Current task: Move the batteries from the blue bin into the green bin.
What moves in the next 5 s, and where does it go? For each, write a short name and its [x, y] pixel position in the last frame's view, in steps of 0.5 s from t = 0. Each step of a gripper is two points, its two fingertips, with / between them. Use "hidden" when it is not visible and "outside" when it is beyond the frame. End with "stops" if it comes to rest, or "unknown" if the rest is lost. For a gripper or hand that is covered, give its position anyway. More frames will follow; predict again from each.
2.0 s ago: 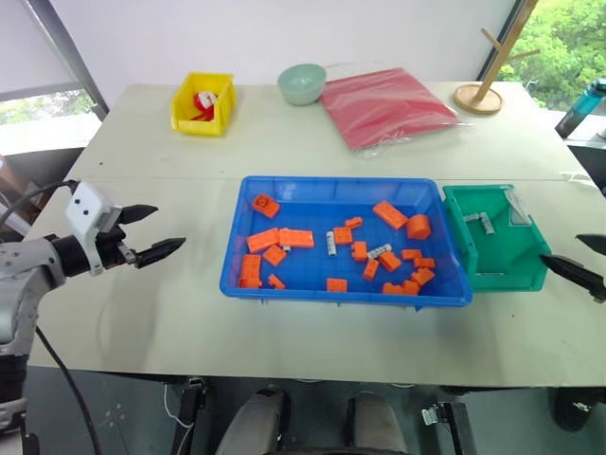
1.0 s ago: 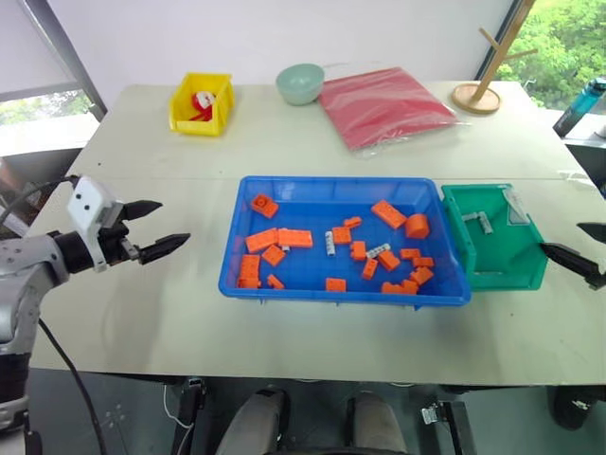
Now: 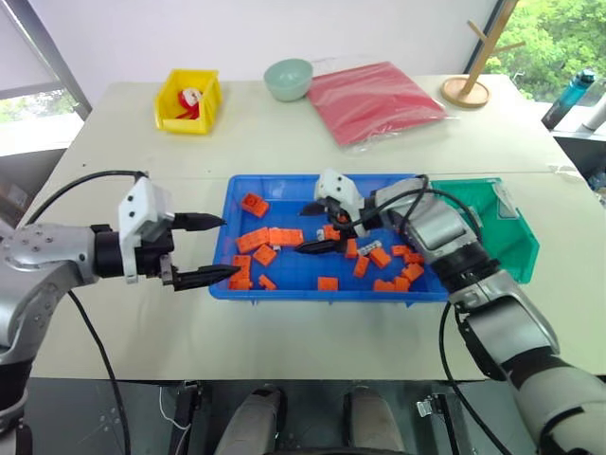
gray studded battery piece: [276, 240] [270, 241] [271, 239] [271, 239] [270, 239] [268, 241] [266, 241] [377, 171] [465, 229] [472, 242] hidden
long orange brick: [286, 237] [280, 238] [293, 224] [297, 227] [297, 227] [295, 228] [293, 229] [305, 229] stops
left gripper: [226, 222]/[241, 268] [226, 220]/[242, 266] [227, 214]/[243, 260] [232, 212]/[248, 258] [221, 215]/[240, 262] [214, 218]/[236, 264] [217, 209]/[239, 256] [228, 210]/[248, 255] [248, 206]/[266, 248] [245, 209]/[263, 251] [241, 208]/[260, 251]
right gripper: [299, 213]/[293, 249] [284, 222]/[277, 257] [296, 215]/[291, 234] [292, 206]/[282, 238] [260, 218]/[260, 255] [262, 227]/[262, 265] [262, 228]/[262, 254] [379, 160]/[362, 185] [491, 193]/[455, 217] [382, 186]/[359, 219] [333, 240]/[312, 266]

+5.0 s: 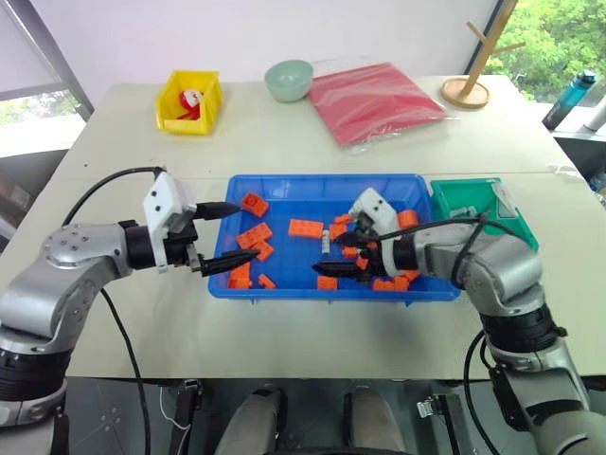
gray studded battery piece: [326, 242] [325, 242] [324, 242] [319, 245] [469, 191] [461, 227] [459, 227] [459, 227] hidden hidden hidden
gray studded battery piece: [369, 247] hidden hidden hidden [377, 250] [374, 249] [373, 249] [373, 249] [372, 249] [371, 248] [407, 223]
small stepped orange brick: [349, 247] [351, 248] [354, 249] hidden [362, 250] [359, 249] [357, 249] [357, 249] [355, 249] [353, 249] [348, 244]
left gripper: [241, 208]/[260, 251] [243, 205]/[262, 248] [242, 198]/[263, 243] [242, 197]/[262, 241] [261, 201]/[279, 246] [279, 204]/[294, 248] [276, 201]/[290, 246] [264, 200]/[282, 246] [264, 198]/[283, 243] [265, 195]/[284, 240] [262, 200]/[280, 246]
right gripper: [333, 240]/[312, 266] [333, 237]/[310, 261] [330, 231]/[308, 255] [322, 240]/[313, 248] [471, 187]/[462, 194] [494, 188]/[468, 206] [374, 216]/[379, 248] [365, 227]/[374, 255] [364, 232]/[369, 255] [363, 239]/[362, 254] [402, 217]/[397, 227]

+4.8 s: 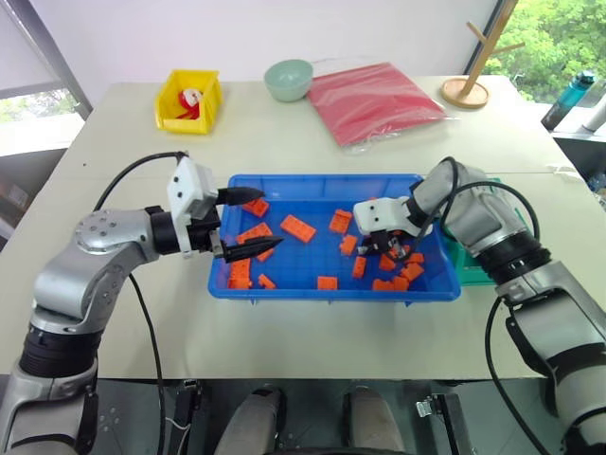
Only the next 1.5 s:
gray studded battery piece: [369, 247] [465, 187] [473, 221] [468, 244]
left gripper: [265, 193]/[284, 239] [258, 210]/[275, 255] [255, 213]/[268, 261] [241, 209]/[249, 257]
right gripper: [363, 241]/[358, 252] [462, 181]/[455, 190] [500, 181]/[481, 203] [534, 193]/[513, 224]

